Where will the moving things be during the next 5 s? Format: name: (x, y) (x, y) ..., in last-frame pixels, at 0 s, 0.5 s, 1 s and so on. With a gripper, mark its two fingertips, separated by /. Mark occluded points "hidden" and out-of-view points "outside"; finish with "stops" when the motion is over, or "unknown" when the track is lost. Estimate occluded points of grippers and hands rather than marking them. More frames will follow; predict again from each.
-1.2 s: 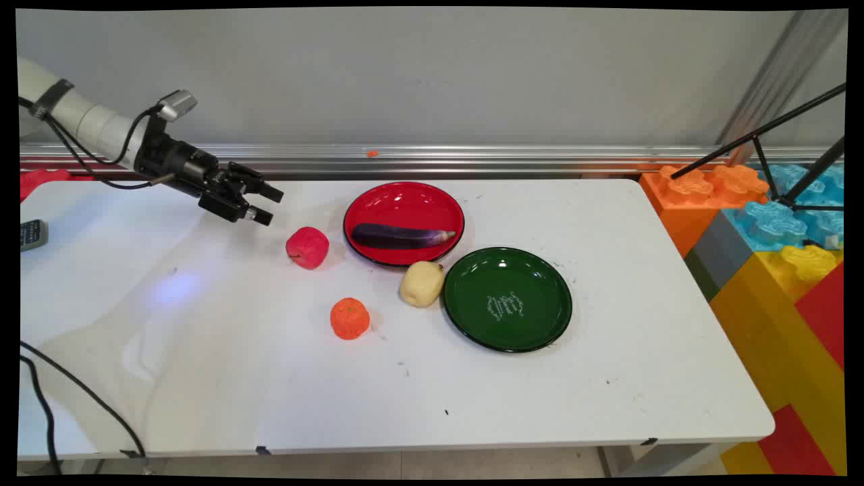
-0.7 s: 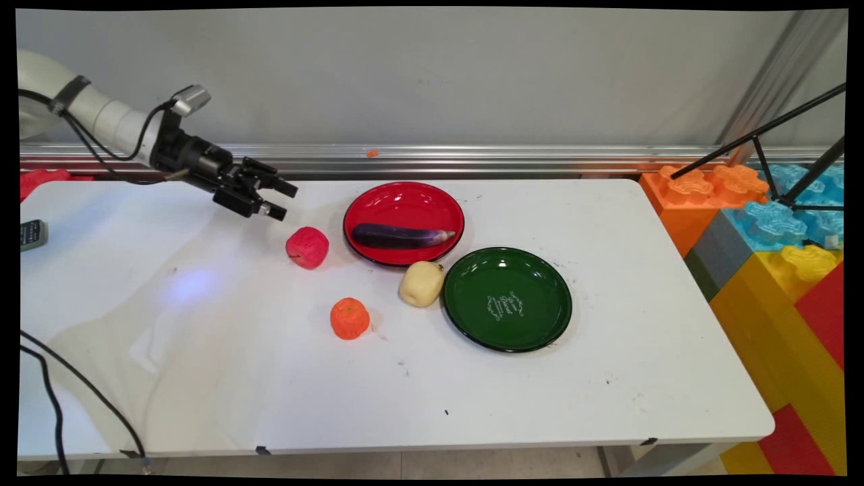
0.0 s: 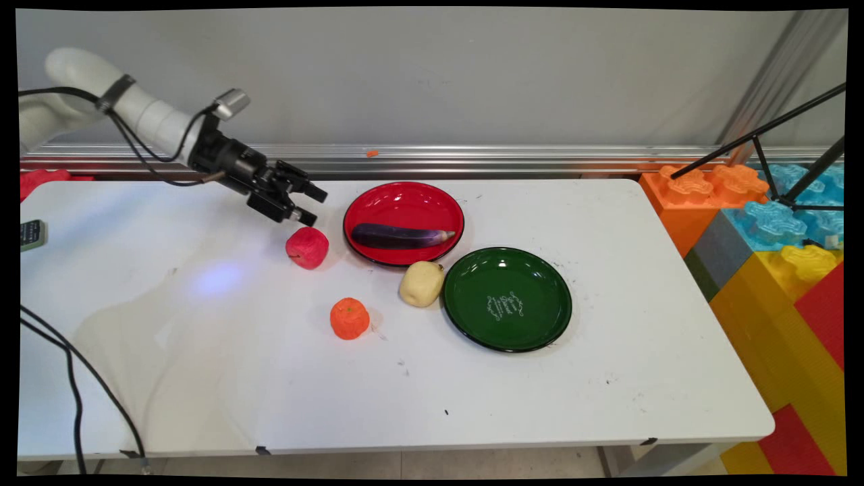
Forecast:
purple eggplant: (400, 236) (400, 236) (400, 236) (400, 236) (400, 236) (400, 236) (403, 233) (403, 227) (395, 230) (371, 249) (337, 283)
robot gripper: (313, 220)/(325, 197) (332, 224)/(347, 201) (351, 227)/(368, 205) (366, 234)/(383, 211) (374, 245)/(385, 221) (380, 246)/(387, 225) (380, 239)/(385, 223) (379, 233)/(386, 216) (367, 237)/(376, 219) (340, 257)/(351, 237) (306, 292)/(317, 270)

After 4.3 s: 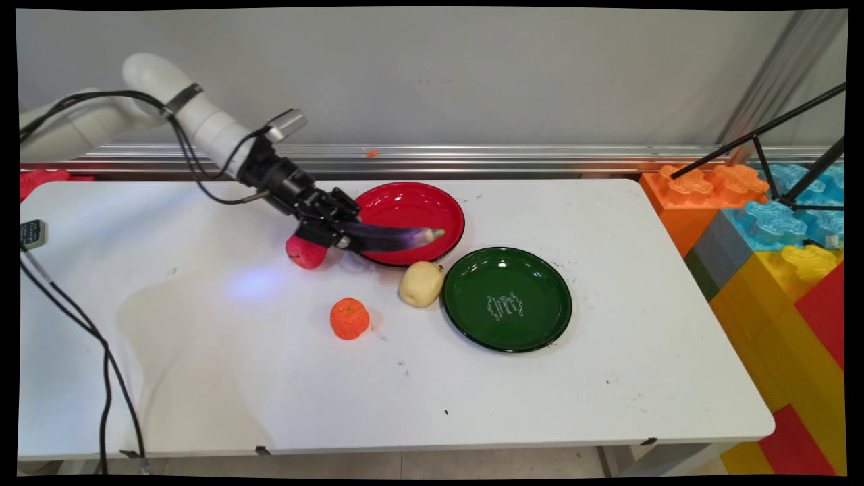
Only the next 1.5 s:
purple eggplant: (382, 238) (348, 272) (317, 305) (305, 334)
robot gripper: (351, 246)/(362, 225) (317, 280)/(329, 259) (286, 314)/(299, 291) (275, 342)/(290, 318)

